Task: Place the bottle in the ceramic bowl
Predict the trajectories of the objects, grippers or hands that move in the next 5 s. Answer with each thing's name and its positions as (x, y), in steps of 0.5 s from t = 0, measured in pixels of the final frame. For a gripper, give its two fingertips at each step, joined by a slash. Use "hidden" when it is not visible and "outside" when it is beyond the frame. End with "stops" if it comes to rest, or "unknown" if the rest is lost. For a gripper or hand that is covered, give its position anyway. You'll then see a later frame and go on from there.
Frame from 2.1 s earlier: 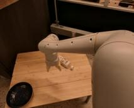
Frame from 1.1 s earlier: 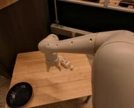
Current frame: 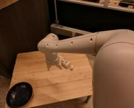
robot's right gripper: (48, 69)/(61, 68) (52, 59)/(64, 55) (57, 54)/(66, 50) (57, 54)/(66, 50) (57, 54)/(66, 50) (57, 54)/(65, 50) (59, 57)/(65, 50) (62, 59)/(68, 51) (63, 60)/(68, 53) (62, 63)/(67, 56) (61, 65)/(66, 58)

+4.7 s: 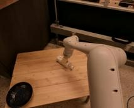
clear plastic bottle with white label: (65, 63) (63, 64) (61, 65) (57, 67) (50, 71) (44, 75) (42, 75) (34, 76) (25, 79) (11, 92) (11, 95)
robot's right gripper: (62, 63)/(67, 57) (61, 66)/(66, 59) (58, 66)/(59, 64) (57, 65)/(58, 65) (48, 71)/(48, 70) (43, 75)/(43, 74) (42, 75)/(42, 74) (41, 75)/(41, 74) (25, 80)/(25, 79) (9, 93)/(9, 92) (13, 100)/(5, 94)

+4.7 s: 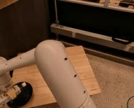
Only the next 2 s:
clear plastic bottle with white label: (10, 96) (11, 95) (13, 98) (14, 100) (13, 98)
robot's right gripper: (10, 98)/(6, 95) (14, 99)/(4, 92) stops

